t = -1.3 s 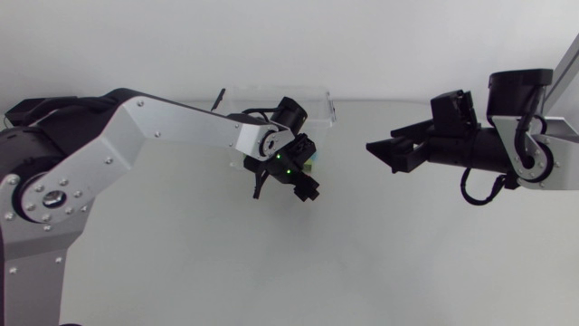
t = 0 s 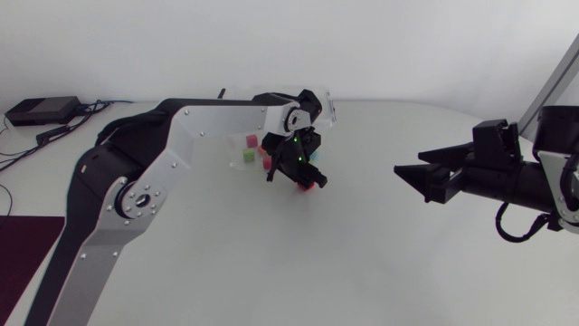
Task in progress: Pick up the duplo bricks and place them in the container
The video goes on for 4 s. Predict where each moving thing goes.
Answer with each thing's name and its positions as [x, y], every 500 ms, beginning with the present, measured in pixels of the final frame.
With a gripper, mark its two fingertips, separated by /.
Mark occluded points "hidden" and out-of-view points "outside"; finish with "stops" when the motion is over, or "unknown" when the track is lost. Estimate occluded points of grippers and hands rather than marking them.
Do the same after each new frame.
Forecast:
red duplo brick: [306, 185] [307, 165] [309, 145] [301, 119] [278, 102] [261, 126] [259, 152] stops
robot's left gripper: [296, 183]/[307, 191] [300, 184]/[309, 190] [298, 178]/[308, 184] [284, 120]/[295, 124] [268, 81]/[279, 84] [246, 96]/[273, 103] [174, 91]/[212, 100] [98, 115]/[148, 128] [54, 149]/[114, 161]
robot's right gripper: [390, 172]/[415, 160] [391, 181]/[416, 167] [392, 193]/[417, 178] [394, 199]/[419, 183] [395, 200]/[420, 184] [400, 198]/[427, 180] [423, 192]/[461, 173] [457, 198]/[512, 183] [463, 205]/[521, 193]

